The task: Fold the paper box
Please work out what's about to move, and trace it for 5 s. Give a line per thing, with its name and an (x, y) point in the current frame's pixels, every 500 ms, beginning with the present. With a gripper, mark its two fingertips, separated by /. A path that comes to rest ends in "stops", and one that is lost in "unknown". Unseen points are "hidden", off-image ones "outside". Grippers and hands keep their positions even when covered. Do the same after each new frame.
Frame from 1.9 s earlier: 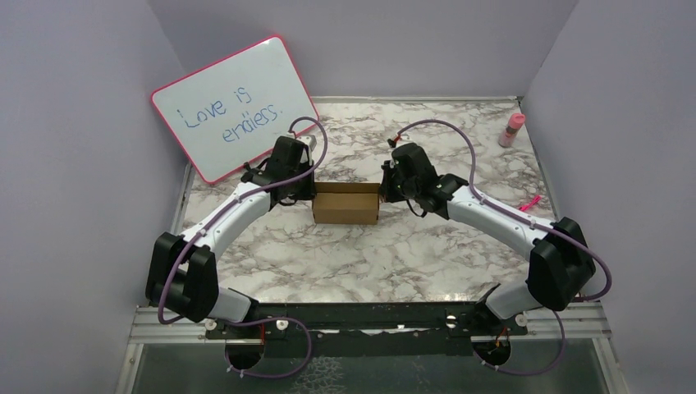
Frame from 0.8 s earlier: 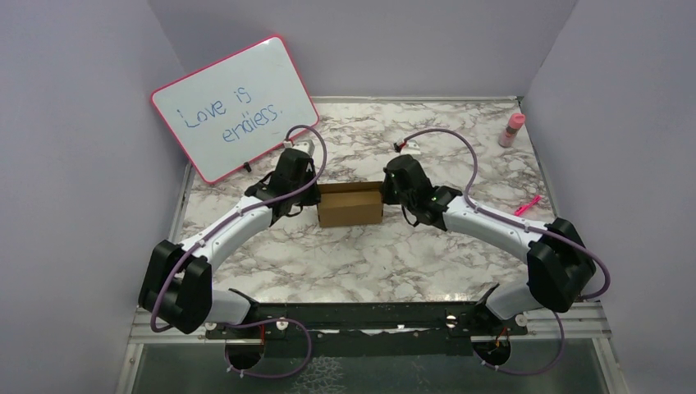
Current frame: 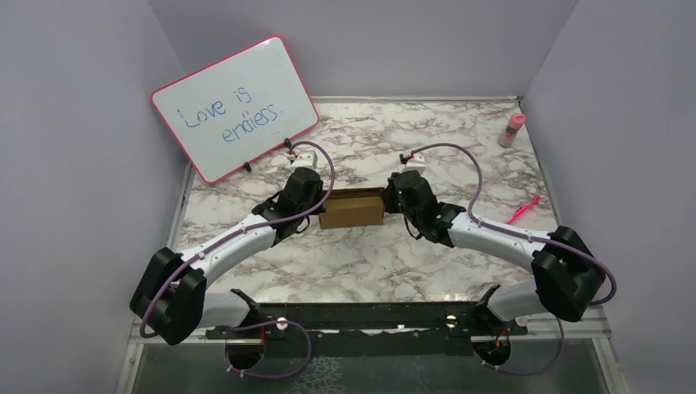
robot's left gripper: (320, 199)/(322, 199) (315, 205)/(324, 204) (307, 200)/(330, 198) (299, 199)/(317, 187) (310, 204)/(322, 195) (311, 208)/(320, 202) (314, 206)/(320, 202) (314, 209)/(320, 204) (313, 212)/(319, 207) (311, 216)/(315, 211) (316, 207)/(319, 203)
robot's right gripper: (383, 194)/(383, 194) (382, 200)/(387, 199) (379, 193)/(399, 192) (370, 184)/(392, 181) (369, 190)/(390, 187) (370, 191)/(391, 189) (381, 188)/(395, 189) (383, 199)/(391, 200) (380, 200)/(385, 200) stops

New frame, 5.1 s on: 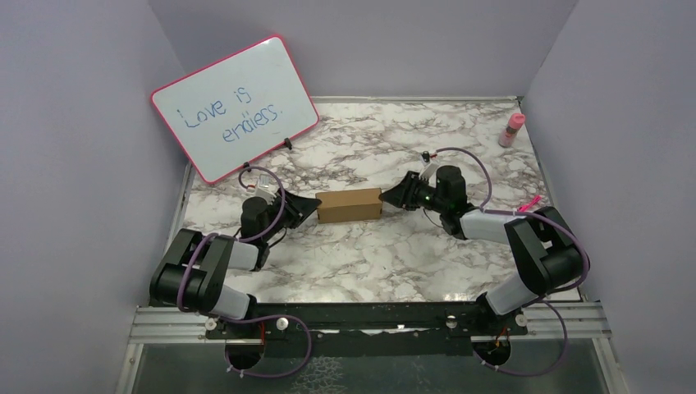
brown cardboard box: (349, 206) (348, 207) (348, 207) (348, 207) (347, 206) (347, 206) (347, 206) (347, 206) (347, 206) (342, 199) (336, 190)
robot's left gripper: (316, 206)/(320, 202) (315, 208)/(318, 205) (315, 209)/(318, 207) (314, 209)/(317, 207) (309, 208)/(316, 203) (291, 182)/(315, 179) (312, 171)/(337, 187) (336, 173)/(355, 196) (348, 187)/(360, 211) (347, 192)/(353, 206) (338, 178)/(345, 192)
robot's right gripper: (381, 196)/(386, 197) (382, 196)/(386, 197) (381, 196)/(386, 196) (382, 195)/(386, 195) (380, 194)/(386, 194) (381, 184)/(393, 182) (406, 171)/(430, 164) (422, 176)/(448, 171) stops

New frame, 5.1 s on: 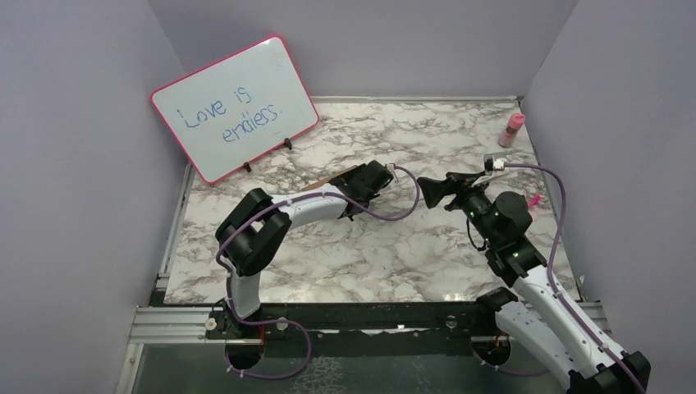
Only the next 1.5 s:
robot's left gripper: (338, 180)/(345, 193) (343, 180)/(357, 203) (356, 176)/(374, 200) (284, 154)/(314, 157)
robot's right gripper: (422, 176)/(448, 172) (423, 176)/(450, 172) (430, 173)/(457, 171) (440, 173)/(470, 174)

